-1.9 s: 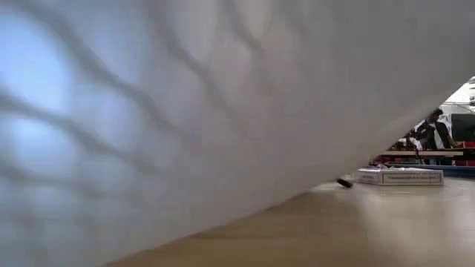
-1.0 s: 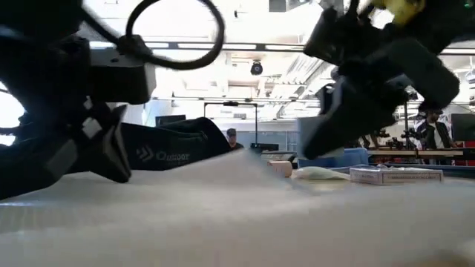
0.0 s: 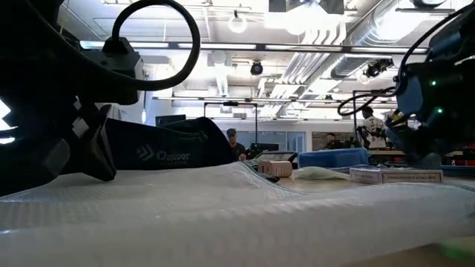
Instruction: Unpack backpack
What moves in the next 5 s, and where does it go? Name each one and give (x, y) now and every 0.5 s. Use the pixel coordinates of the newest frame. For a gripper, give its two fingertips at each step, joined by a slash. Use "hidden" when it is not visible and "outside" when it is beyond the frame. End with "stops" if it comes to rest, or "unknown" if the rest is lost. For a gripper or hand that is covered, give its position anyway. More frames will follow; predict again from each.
white mesh pouch with blue zipper: (215, 217) (215, 217) (198, 214) (130, 199) (130, 200) (130, 200) (130, 200) (125, 199) (99, 194) (90, 192) (91, 191)
black desk calculator: (269, 160) (269, 160) (269, 160) (269, 160) (269, 160) (267, 158) (270, 135) (318, 83) (348, 65) (361, 59) (362, 60)
robot's left gripper: (111, 176)/(111, 176) (149, 137)/(149, 137) (49, 173)/(49, 173) (49, 144)/(49, 144) (72, 127)/(72, 127) (140, 111)/(140, 111) (146, 117)/(146, 117) (225, 89)/(227, 89) (248, 191)/(256, 198) (96, 58)/(79, 41) (105, 161)/(82, 175)
robot's right gripper: (410, 162)/(431, 157) (353, 136)/(372, 135) (319, 103)/(323, 118) (292, 123)/(303, 134) (281, 142)/(297, 150) (263, 158)/(274, 167) (282, 116)/(282, 117) (346, 74)/(346, 75) (394, 68)/(393, 69) (386, 60)/(386, 60) (388, 61)/(388, 61)

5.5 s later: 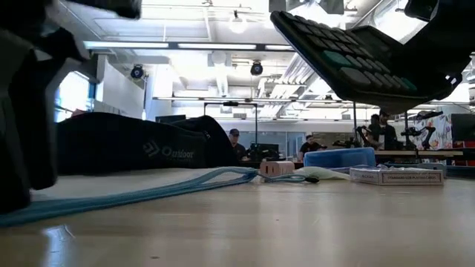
white mesh pouch with blue zipper: (93, 189) (93, 187) (93, 187) (93, 185) (95, 173) (99, 154) (119, 139) (127, 129) (145, 125) (148, 123) (164, 118)
black desk calculator: (364, 61) (365, 62) (366, 64) (367, 65) (366, 79) (364, 103) (304, 136) (265, 167) (287, 182) (271, 179) (195, 171)
robot's left gripper: (50, 178)/(30, 193) outside outside outside outside (50, 106)/(50, 106) (143, 54)/(143, 54) (191, 21)/(191, 21) (186, 23)/(186, 23) (189, 20)/(189, 20) outside
robot's right gripper: (391, 64)/(390, 65) (391, 65)/(391, 67) (393, 66)/(393, 68) (393, 67)/(393, 68) (394, 67)/(393, 69) (407, 82)/(406, 83) (340, 143)/(340, 145) (306, 164)/(306, 167) (331, 101)/(324, 123) outside (251, 136)/(251, 135)

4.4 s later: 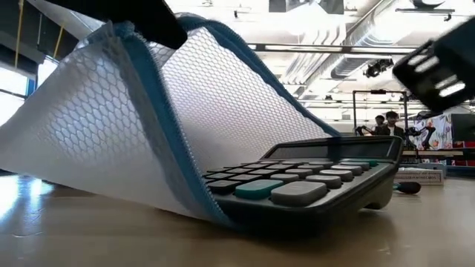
white mesh pouch with blue zipper: (145, 125) (163, 119) (166, 116) (164, 112) (151, 113) (148, 115) stops
black desk calculator: (289, 182) (197, 171) (190, 174) (180, 177) (179, 178) (174, 181) (172, 182) (166, 184) (163, 185) stops
robot's left gripper: (187, 22)/(187, 22) outside outside outside outside outside outside outside outside outside outside
robot's right gripper: outside (259, 147)/(259, 147) (351, 124)/(349, 123) (267, 176)/(267, 175) (277, 129)/(277, 129) (388, 103)/(384, 99) (398, 185)/(384, 180) (403, 157)/(373, 154) (412, 182)/(364, 172) (402, 172)/(355, 164) (417, 180)/(365, 169)

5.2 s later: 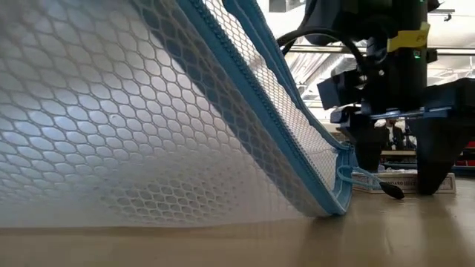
white mesh pouch with blue zipper: (148, 117) (155, 119) (186, 126) (192, 117) (169, 115) (154, 127) (143, 136) (132, 143) (130, 145) stops
black desk calculator: (163, 187) (166, 185) (178, 178) (184, 184) (165, 188) (133, 195) (137, 191) (150, 183) (152, 182) (149, 182) (157, 182)
box of playing cards: (401, 182) (417, 160) (405, 67) hidden hidden hidden hidden (212, 205) (214, 205) (220, 204) (273, 209)
robot's left gripper: outside outside (254, 0)/(254, 0) outside outside outside (140, 46)/(140, 46) (164, 40)/(164, 40) (169, 36)/(169, 36) (182, 33)/(182, 33) (192, 36)/(192, 36)
robot's right gripper: (432, 206)/(374, 189) (463, 173)/(411, 168) (462, 47)/(375, 111) (355, 95)/(315, 142) (206, 61)/(217, 116) (275, 52)/(257, 109) (384, 173)/(298, 182) (318, 171)/(315, 171) (256, 143)/(246, 141) (267, 158)/(229, 146) (327, 241)/(255, 202)

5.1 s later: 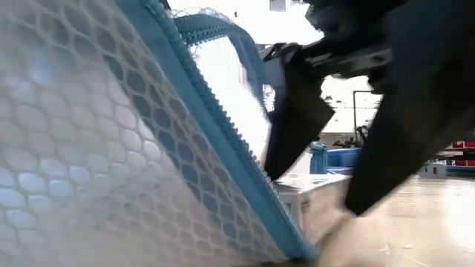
white mesh pouch with blue zipper: (126, 145) (123, 145) (122, 145) (125, 133) (120, 129) (112, 127) (105, 127) (107, 129) (108, 130) (112, 119) (144, 116)
black desk calculator: (160, 182) (163, 182) (163, 182) (154, 182) hidden hidden hidden (82, 189) (82, 189) (77, 189) (79, 205)
box of playing cards: (286, 210) (292, 208) (281, 206) (266, 149) hidden hidden hidden hidden hidden hidden hidden
pale green packet: hidden hidden hidden hidden hidden hidden (320, 174) (320, 174) (319, 172) (327, 146) hidden
robot's left gripper: (191, 37)/(191, 37) (183, 42)/(183, 42) (172, 48)/(172, 48) (142, 25)/(142, 25) outside outside outside outside outside outside outside
robot's right gripper: (363, 224)/(282, 191) (338, 189)/(263, 164) (344, 251)/(256, 198) (349, 217)/(281, 186) (127, 89)/(158, 105) (122, 76)/(157, 93) (331, 96)/(271, 88) (327, 167)/(324, 144) (327, 196)/(333, 188) (333, 172)/(332, 172) (208, 90)/(208, 91)

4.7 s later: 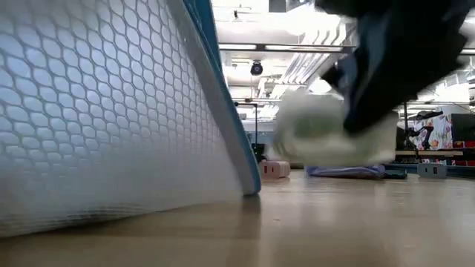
white mesh pouch with blue zipper: (115, 111) (163, 119) (163, 119) (163, 130) (163, 130) (163, 130) (160, 128) (145, 119) (148, 119) (145, 122) (124, 122)
black desk calculator: (74, 189) (82, 215) (85, 215) (89, 219) (93, 219) (93, 219) (91, 216) (84, 203) (92, 197) (86, 203) (56, 207)
purple packet: (347, 171) (347, 171) (347, 171) (347, 171) (347, 171) (347, 171) (354, 157) (371, 108) hidden hidden hidden
robot's right gripper: (339, 136)/(338, 136) (136, 74)/(138, 77) (203, 96)/(195, 97) (356, 104)/(337, 82) (360, 150)/(363, 142) (370, 179)/(374, 174) (384, 166)/(384, 166) (380, 115)/(380, 115) (188, 103)/(191, 103) (288, 146)/(271, 139) (198, 163)/(199, 159)

